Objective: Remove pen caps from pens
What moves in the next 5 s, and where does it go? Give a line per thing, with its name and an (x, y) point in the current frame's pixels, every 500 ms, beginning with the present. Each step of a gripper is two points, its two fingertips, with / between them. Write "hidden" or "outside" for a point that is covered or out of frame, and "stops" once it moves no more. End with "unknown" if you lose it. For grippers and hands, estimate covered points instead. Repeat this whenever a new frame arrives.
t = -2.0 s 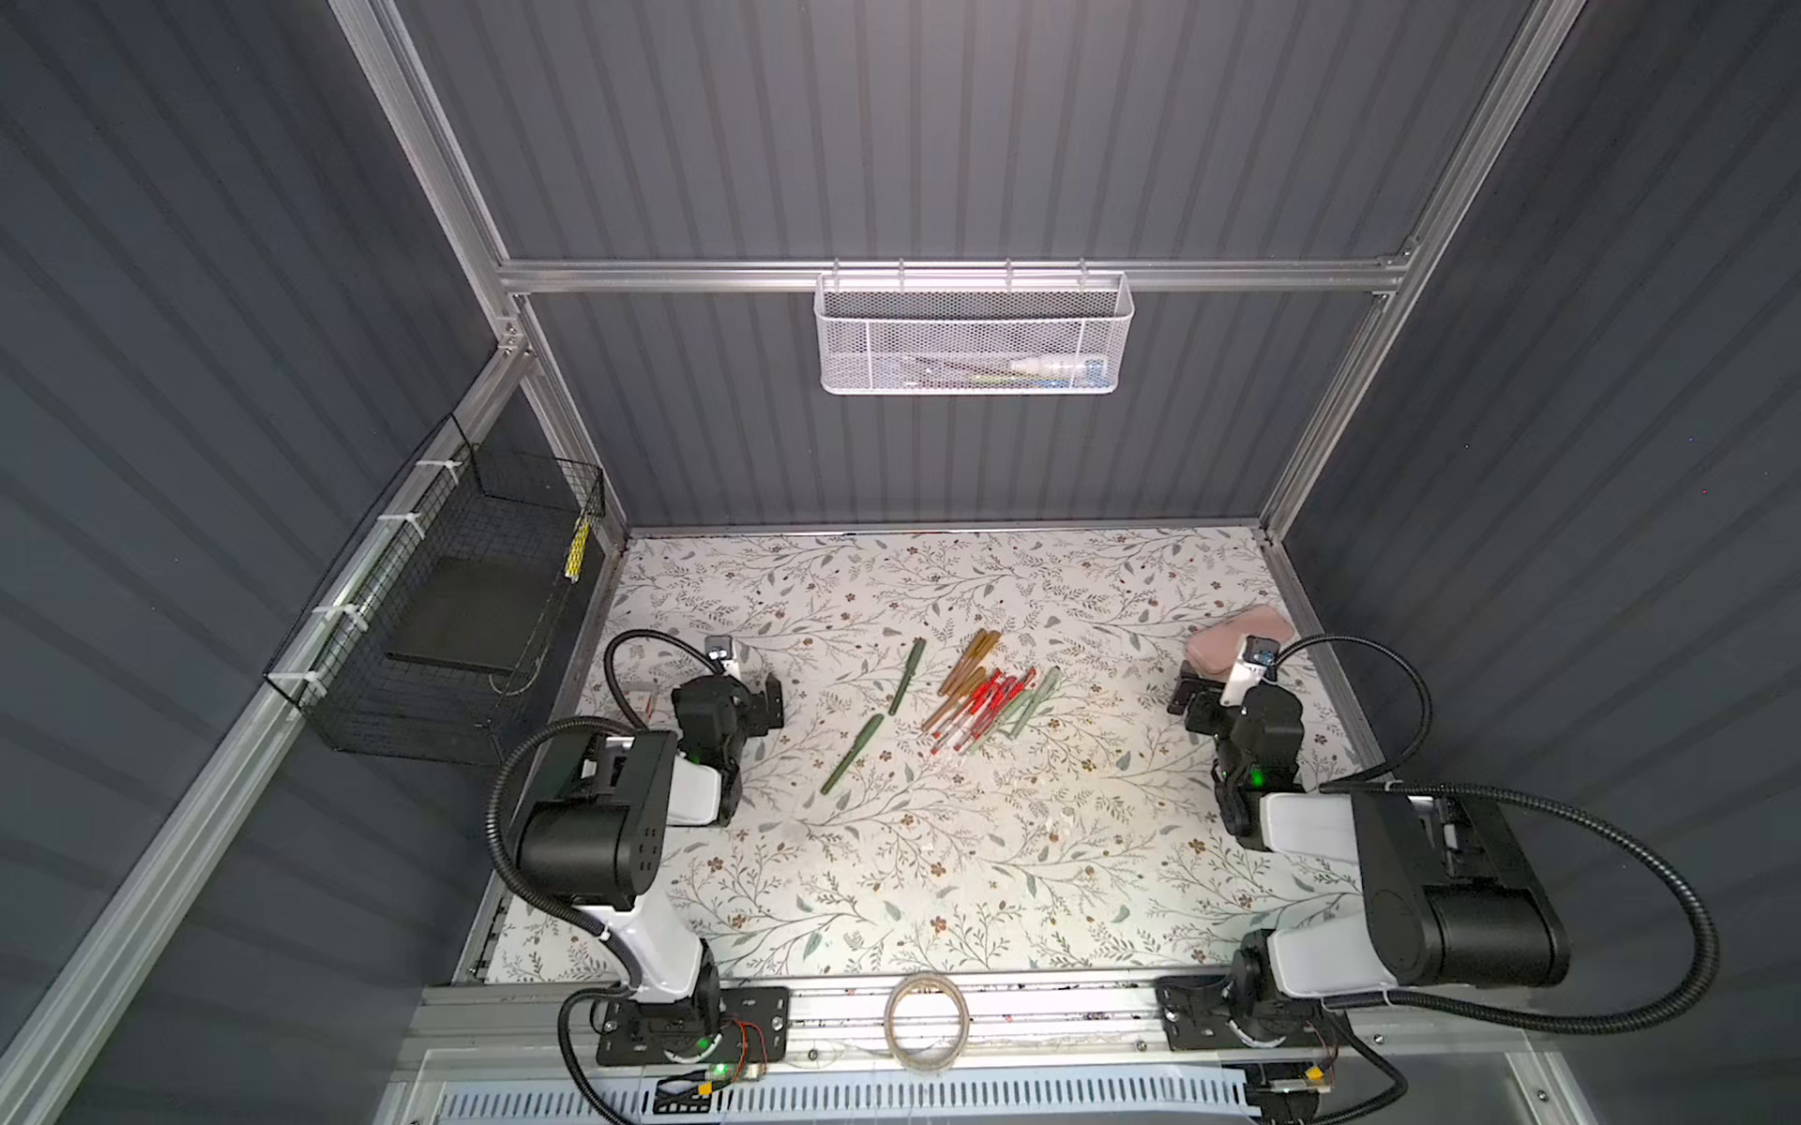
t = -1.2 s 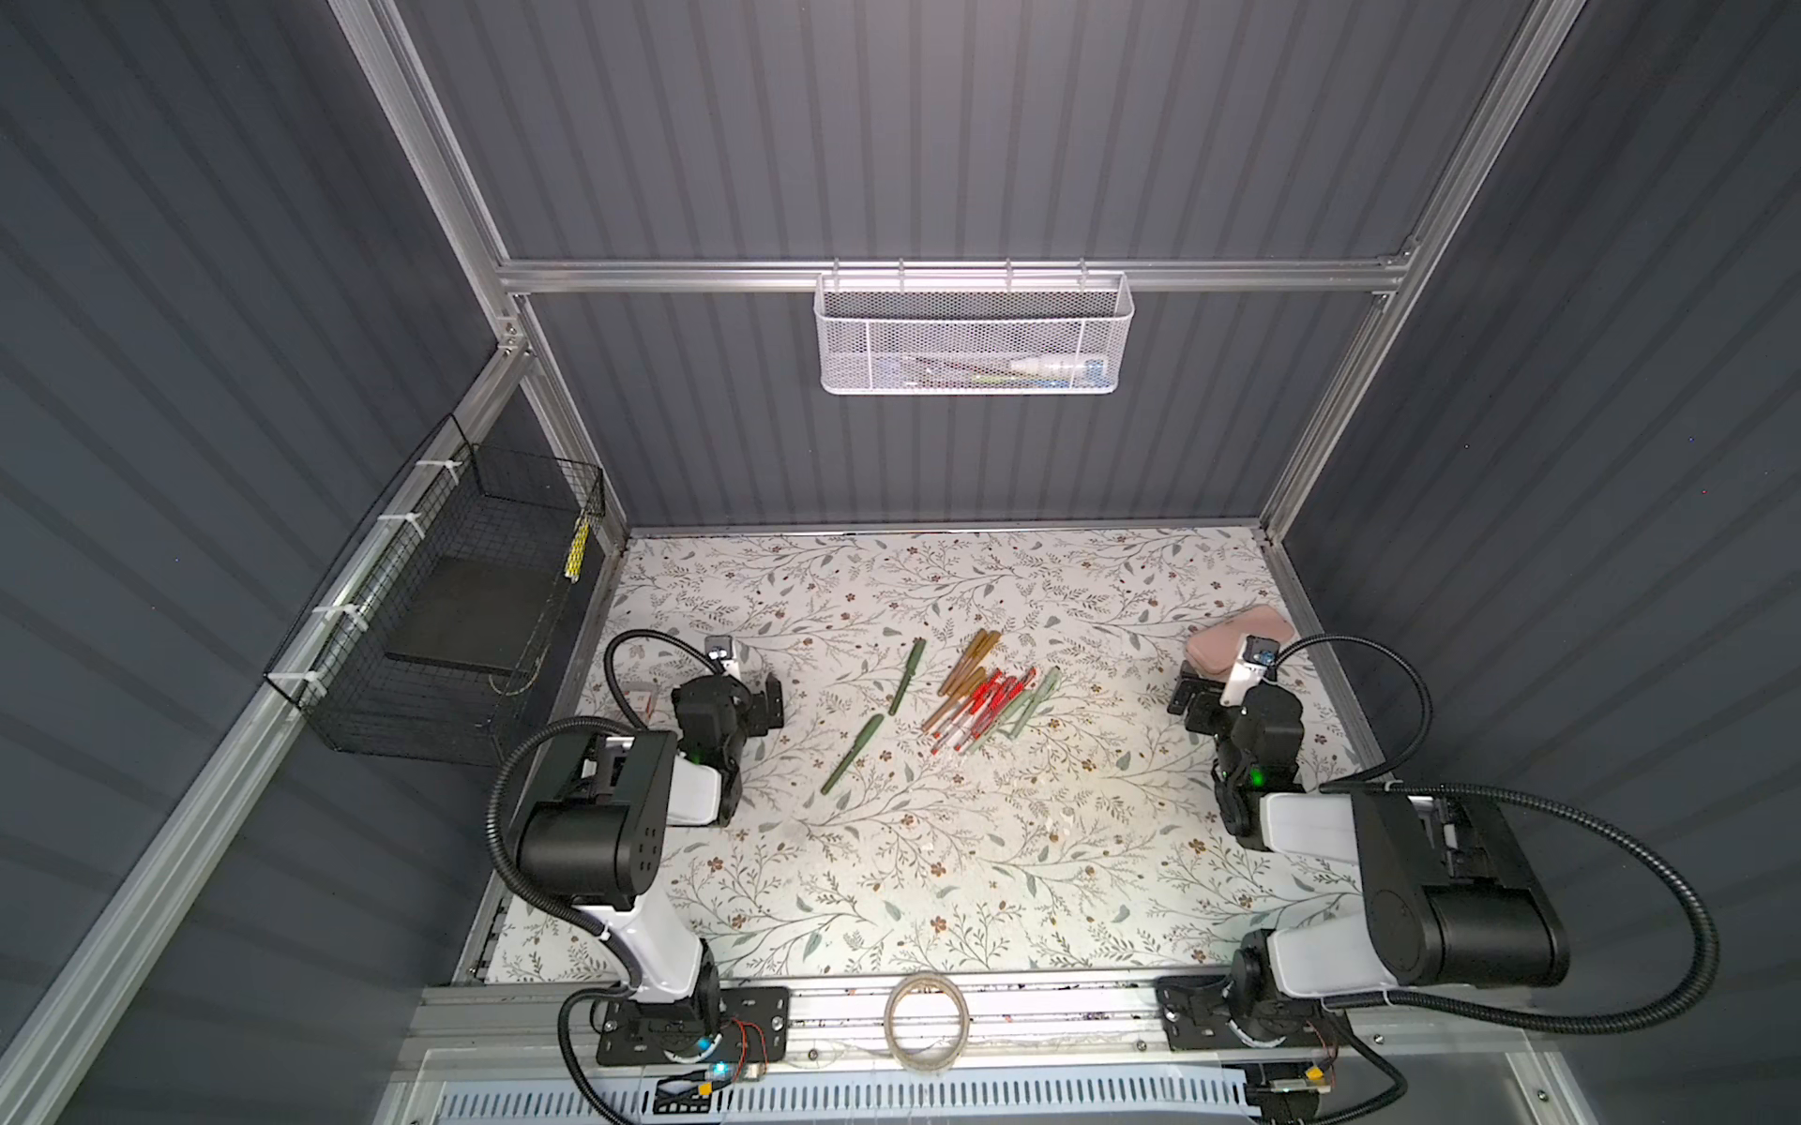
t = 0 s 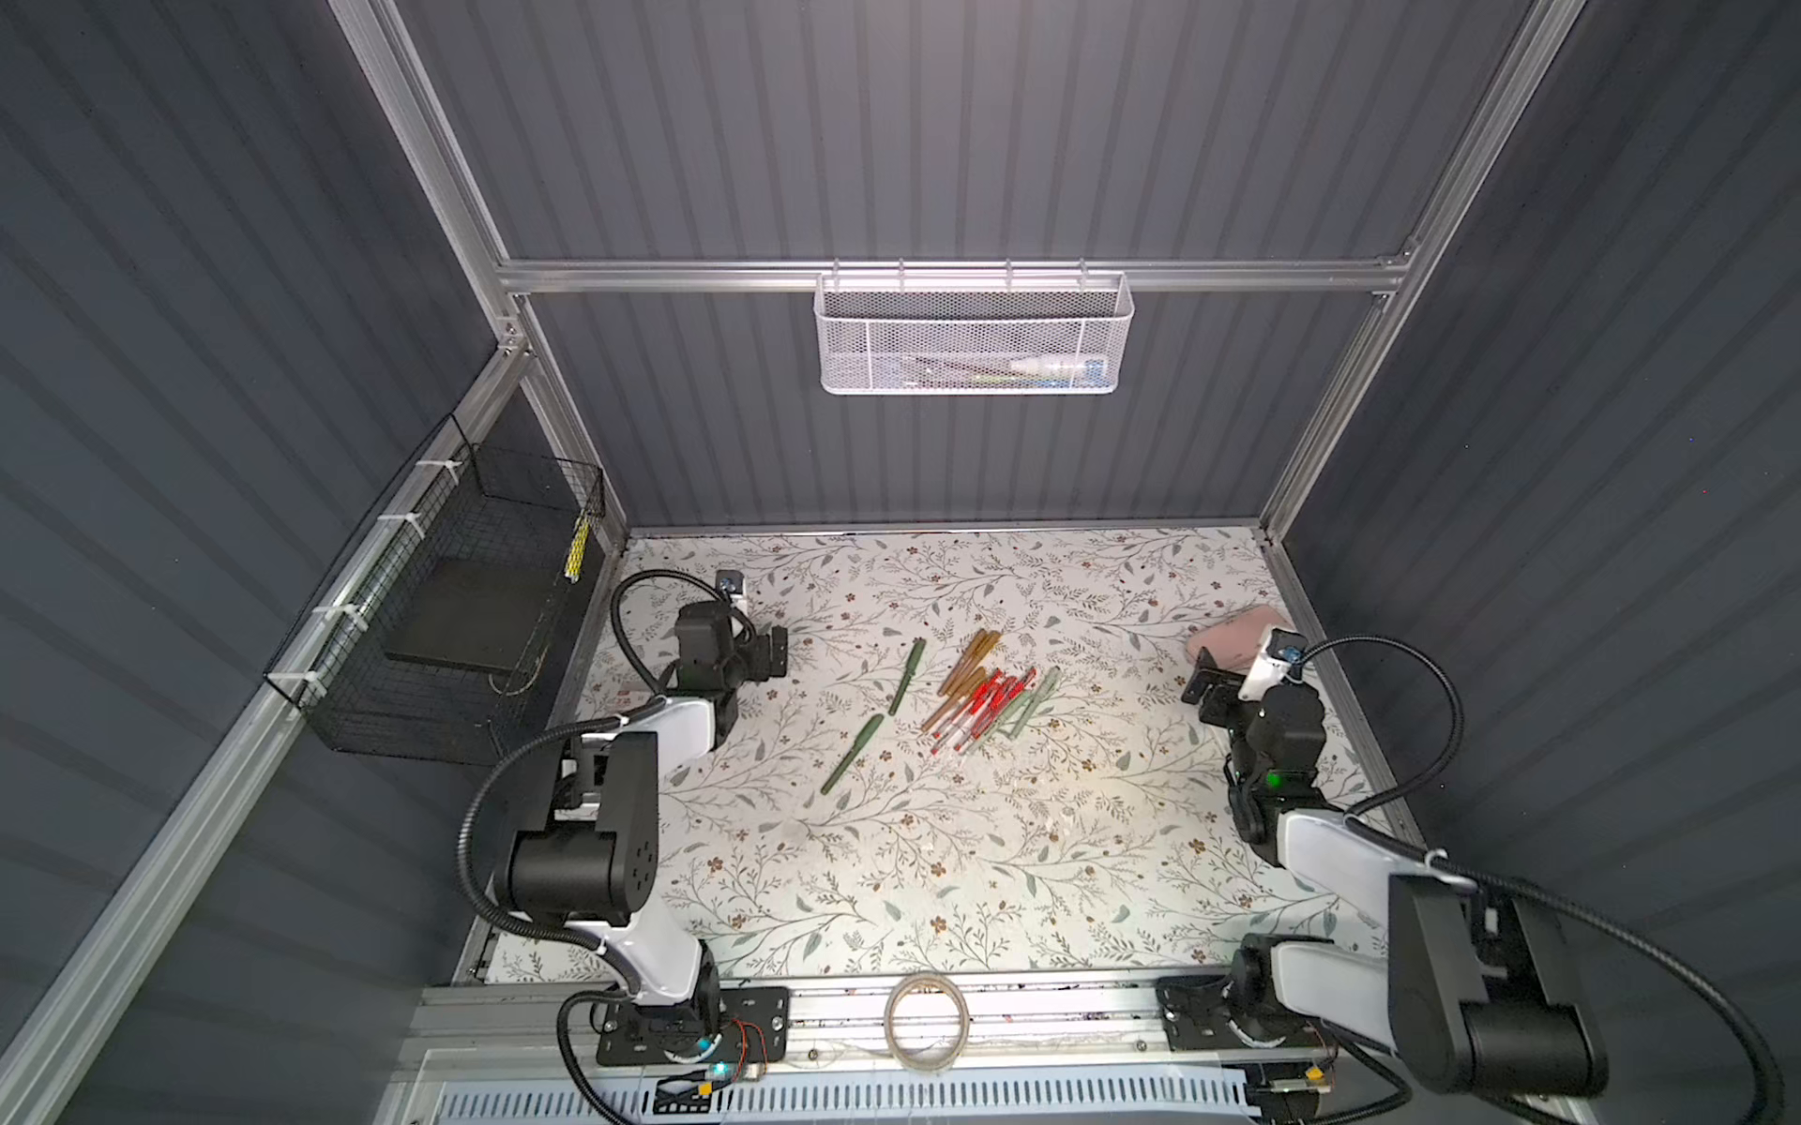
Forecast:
dark green pen: (850, 754) (850, 754) (850, 754) (850, 754) (850, 754) (846, 752) (851, 721) (882, 640) (907, 599) (917, 599) (921, 602)
dark green pen cap: (870, 728) (870, 728) (870, 728) (870, 728) (870, 728) (866, 726) (866, 695) (890, 609) (912, 565) stops
robot's left gripper: (715, 629)/(780, 632) (746, 612)/(813, 628) (819, 700)/(873, 727) (831, 733)/(869, 755) (856, 721)/(882, 735) (860, 724)/(873, 731) (863, 716)/(871, 720) (908, 556)/(915, 559) (920, 583)/(923, 581) (923, 565)/(925, 563) (923, 566)/(925, 564)
robot's right gripper: (1207, 650)/(1279, 667) (1233, 642)/(1300, 670) (1212, 667)/(1277, 695) (1207, 667)/(1271, 694) (1207, 666)/(1271, 692) (1207, 666)/(1272, 691) (1197, 666)/(1261, 688) (1097, 643)/(1155, 642) (974, 619)/(1005, 614) (924, 620)/(937, 618) (916, 615)/(921, 613)

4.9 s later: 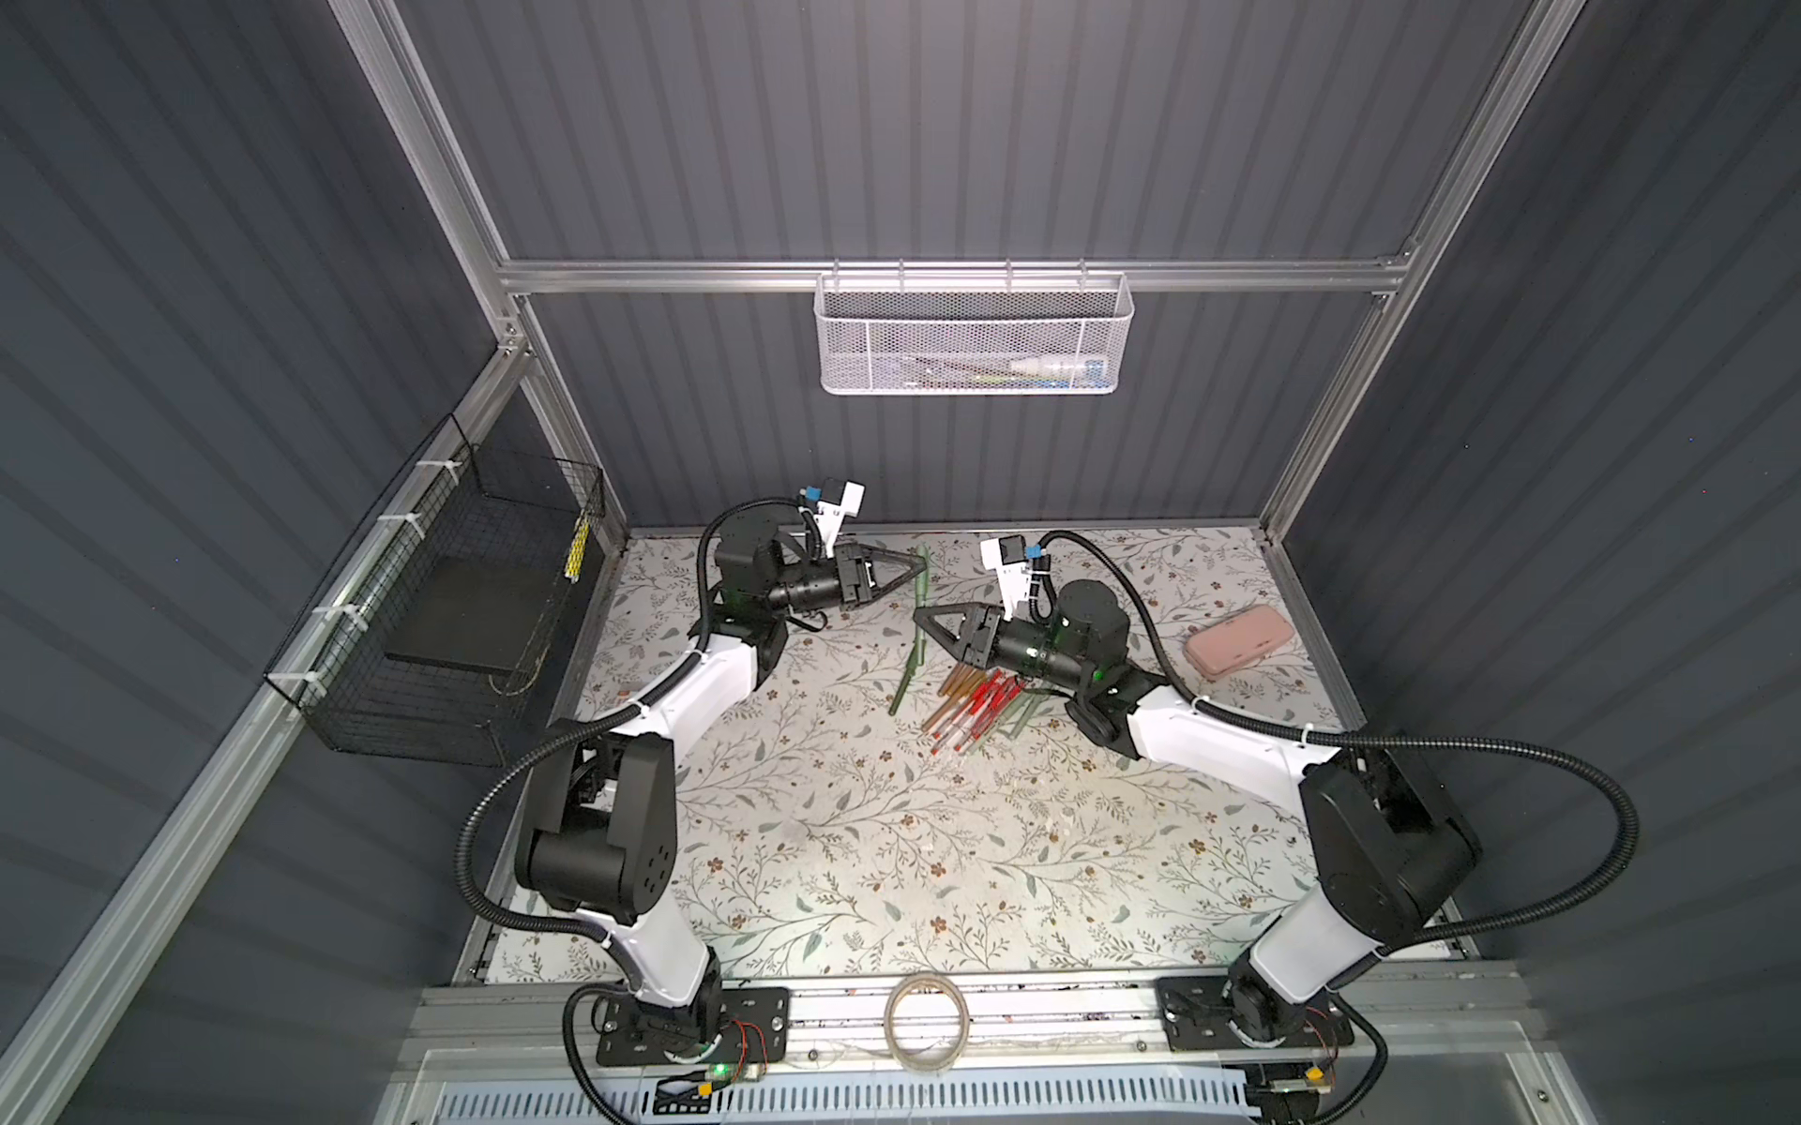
dark green pen: (920, 602) (926, 602) (931, 605) (922, 614) (918, 620) (924, 637) (935, 666) (960, 678) (1046, 658) (1098, 669) (1106, 675)
dark green pen cap: (923, 568) (929, 566) (931, 568) (922, 573) (916, 576) (912, 590) (865, 557) (817, 549) (789, 627) hidden hidden
robot's left gripper: (923, 565)/(925, 564) (920, 569)/(927, 563) (918, 586)/(928, 578) (923, 591)/(932, 586) (928, 588)/(930, 587) (923, 596)/(926, 594) (839, 521)/(843, 518) (827, 553)/(833, 551) (787, 640)/(795, 640) (773, 669)/(781, 669) (768, 684)/(778, 684)
robot's right gripper: (918, 616)/(924, 614) (915, 616)/(918, 615) (926, 616)/(929, 615) (918, 621)/(922, 620) (911, 624)/(915, 623) (916, 637)/(919, 636) (932, 694)/(935, 694) (960, 681)/(964, 680) (1047, 658)/(1051, 658) (1100, 675)/(1105, 676) (1106, 681)/(1111, 682)

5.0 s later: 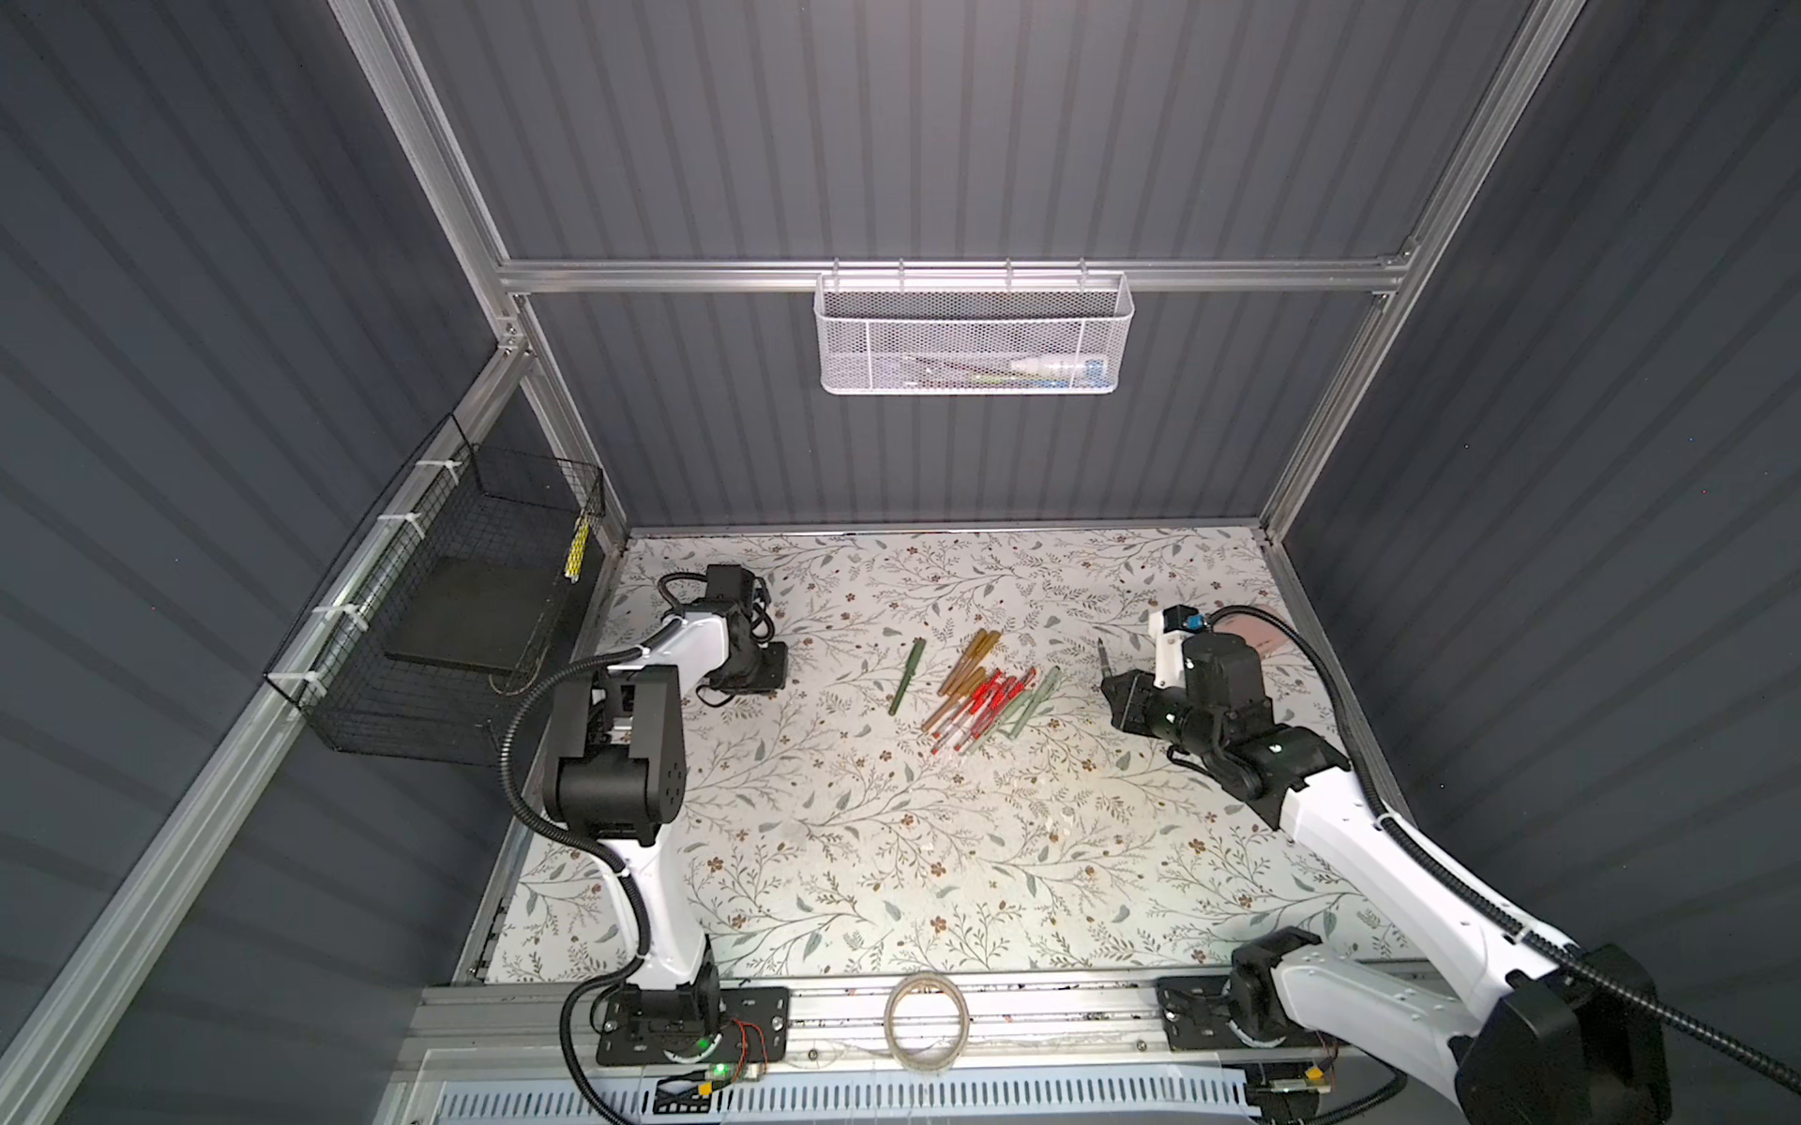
robot's left gripper: (768, 684)/(778, 684) (760, 689)/(784, 688) (732, 663)/(795, 663) (726, 656)/(788, 649) (727, 656)/(788, 648) (729, 655)/(790, 647) (751, 635)/(810, 632) (829, 635)/(882, 645) (900, 642)/(935, 656) stops
robot's right gripper: (1106, 681)/(1111, 682) (1117, 677)/(1123, 678) (1127, 666)/(1133, 667) (1121, 664)/(1127, 665) (1125, 665)/(1131, 667) (1122, 672)/(1134, 675) (1122, 669)/(1146, 676) (1150, 674)/(1187, 685) (1170, 707)/(1229, 724) stops

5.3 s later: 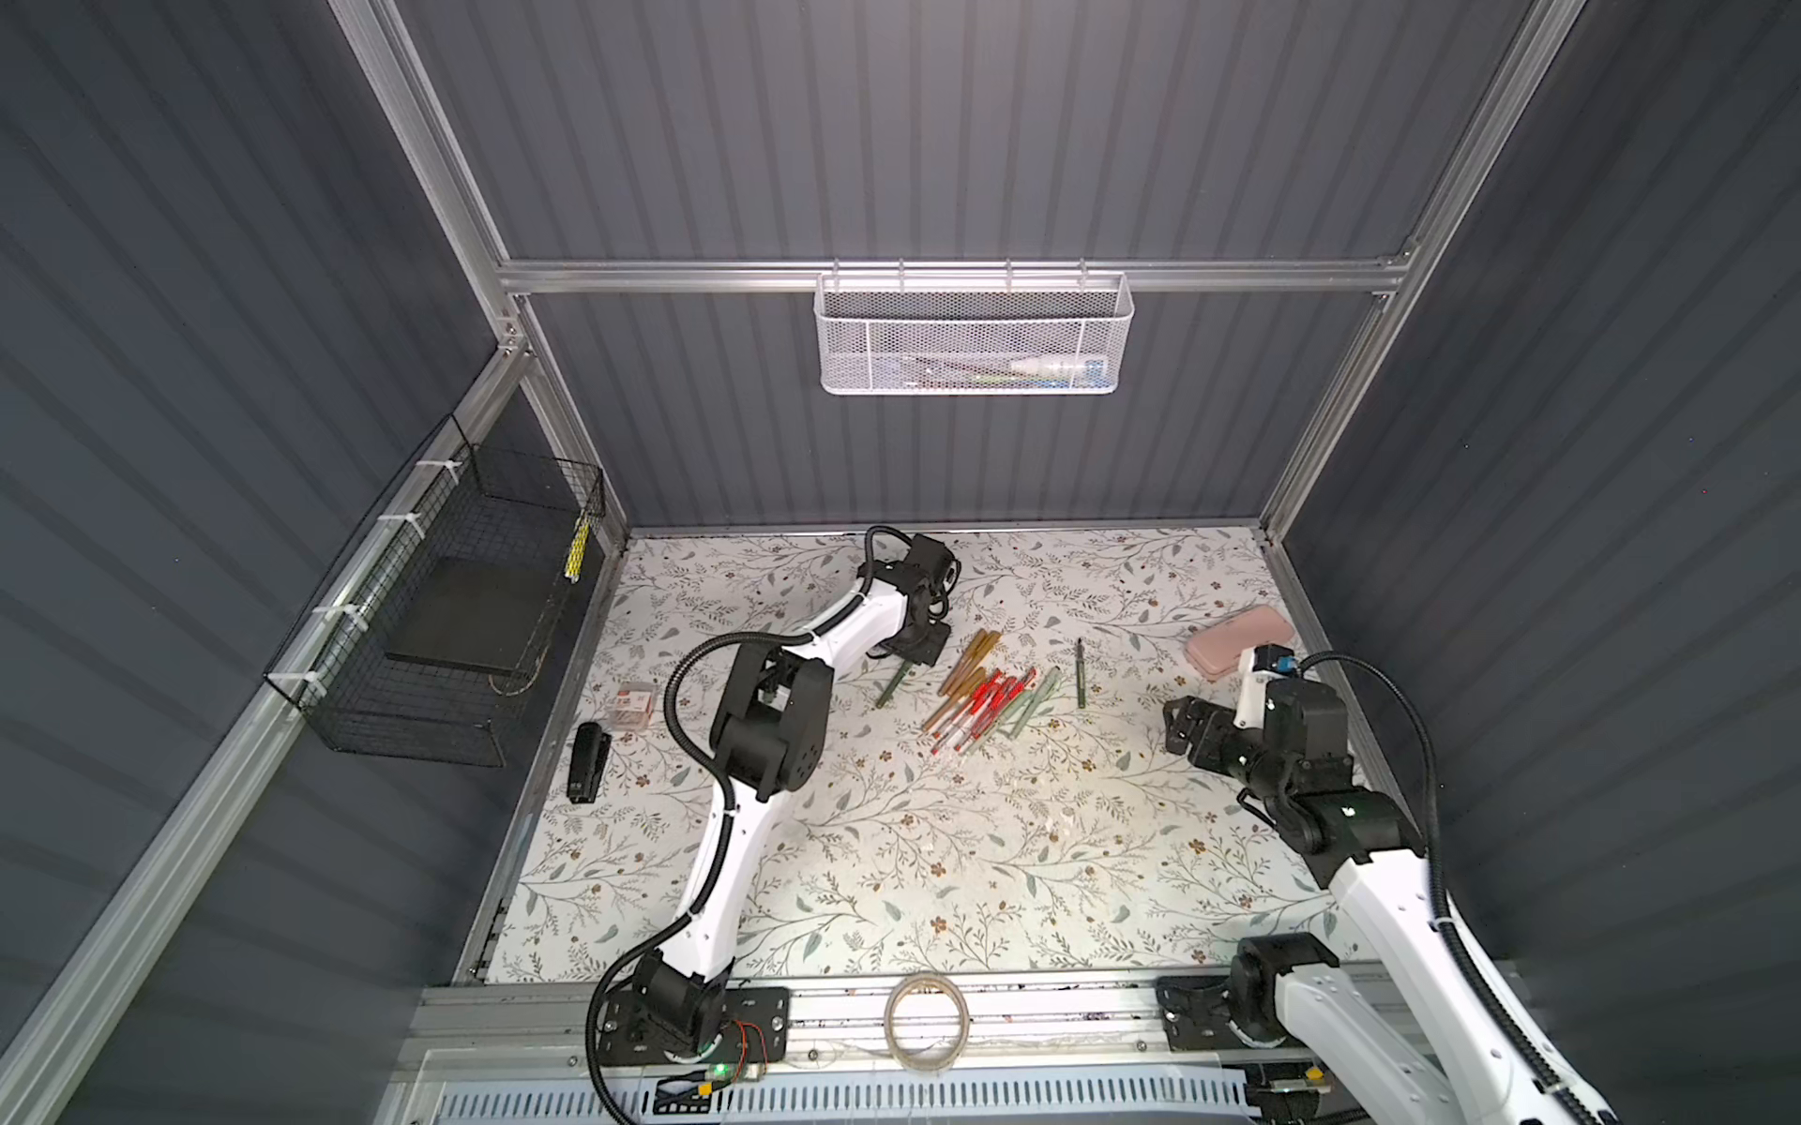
dark green pen: (898, 675) (900, 669) (902, 662) (909, 655) stops
dark green pen cap: (912, 655) (911, 643) (910, 632) (915, 620) stops
robot's left gripper: (911, 650)/(919, 654) (908, 640)/(914, 643) (876, 609)/(883, 608) (916, 616)/(919, 613) (924, 603)/(927, 600) (921, 610)/(930, 599) (916, 617)/(933, 609) stops
robot's right gripper: (1169, 704)/(1229, 721) (1146, 695)/(1198, 711) (1019, 668)/(1056, 675) (919, 648)/(941, 652) (912, 657)/(927, 660) (915, 653)/(918, 654) (924, 651)/(927, 652) (915, 658)/(919, 658) stops

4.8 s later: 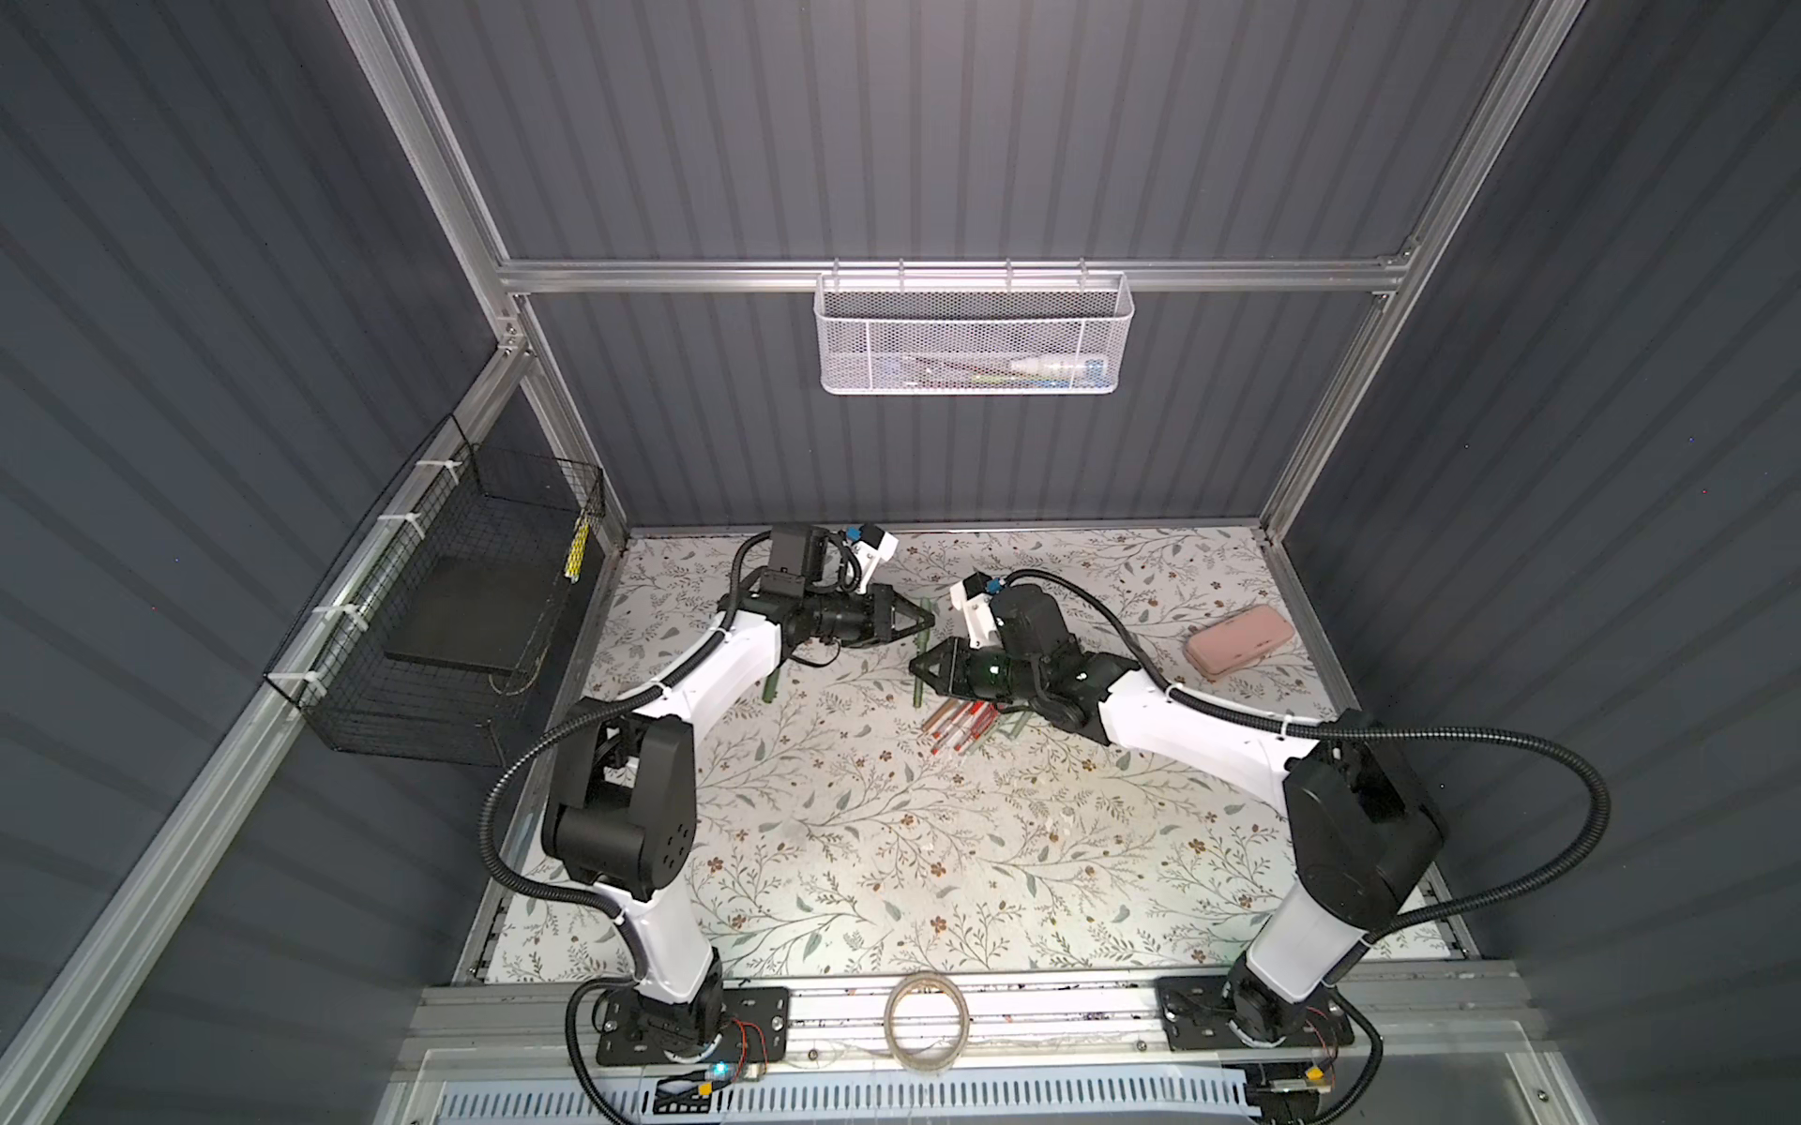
dark green pen: (920, 658) (920, 646) (920, 638) (926, 717) (1022, 681) (1100, 686) (1114, 695) (1120, 703) (1131, 688) (1129, 669) (1117, 669)
dark green pen cap: (923, 619) (919, 605) (915, 579) (824, 478) (822, 602) (796, 672) (788, 681) stops
robot's left gripper: (928, 623)/(932, 621) (915, 601)/(920, 600) (915, 583)/(920, 582) (829, 479)/(835, 478) (820, 606)/(827, 606) (795, 683)/(802, 683) (786, 683)/(793, 684) (781, 685)/(795, 686) (779, 660)/(816, 664) (758, 668)/(820, 672) (742, 659)/(803, 657)
robot's right gripper: (912, 662)/(916, 663) (909, 649)/(912, 649) (917, 643)/(920, 643) (921, 720)/(925, 720) (1016, 684)/(1020, 685) (1092, 691)/(1097, 693) (1106, 700)/(1110, 702) (1113, 704)/(1117, 706) (1126, 692)/(1131, 693) (1121, 668)/(1126, 670) (1113, 672)/(1118, 673)

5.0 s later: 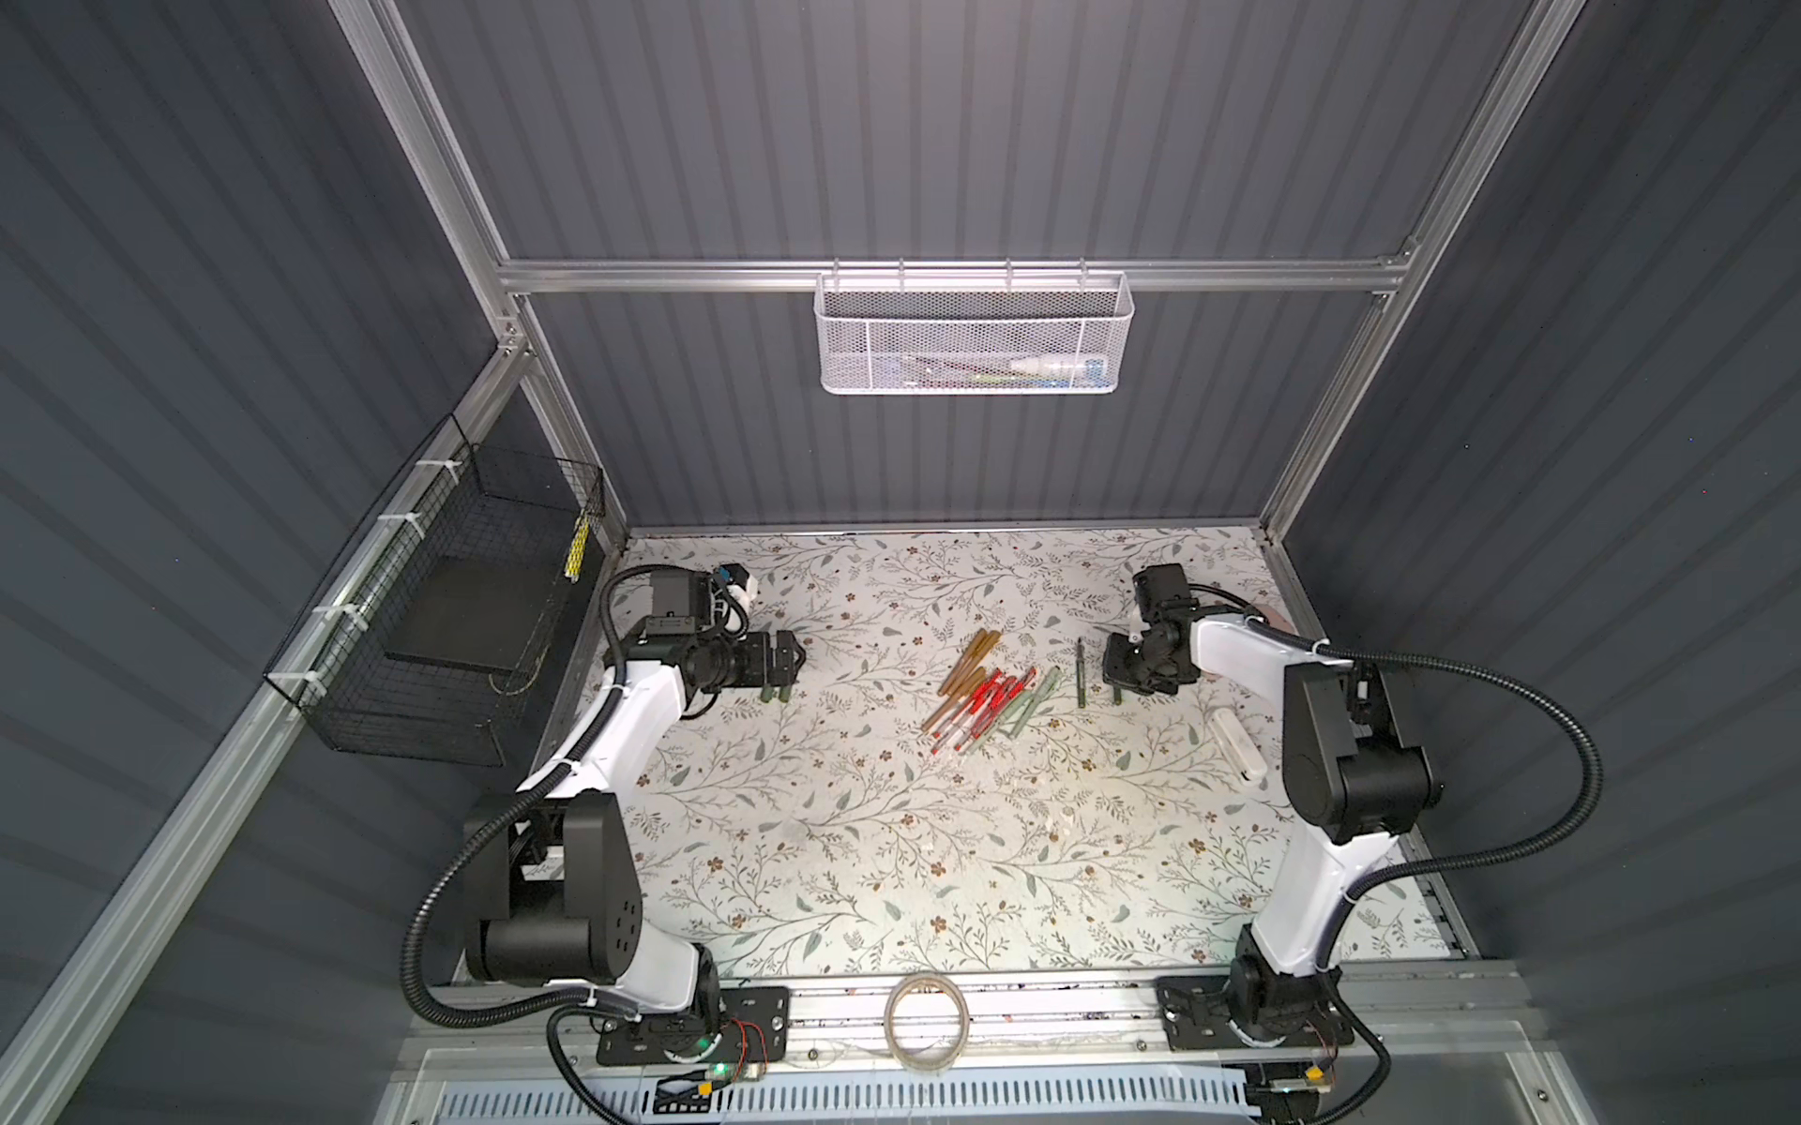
robot's left gripper: (742, 659)/(803, 657) (741, 658)/(802, 655) (739, 658)/(800, 655) (740, 658)/(801, 654) (821, 623)/(875, 636) (917, 622)/(957, 643) (941, 634)/(969, 651) (950, 626)/(977, 642) stops
robot's right gripper: (1113, 672)/(1118, 673) (1107, 667)/(1112, 669) (1103, 669)/(1115, 671) (1102, 668)/(1115, 671) (1127, 635)/(1144, 638) (1151, 680)/(1195, 686) (1156, 701)/(1209, 710) stops

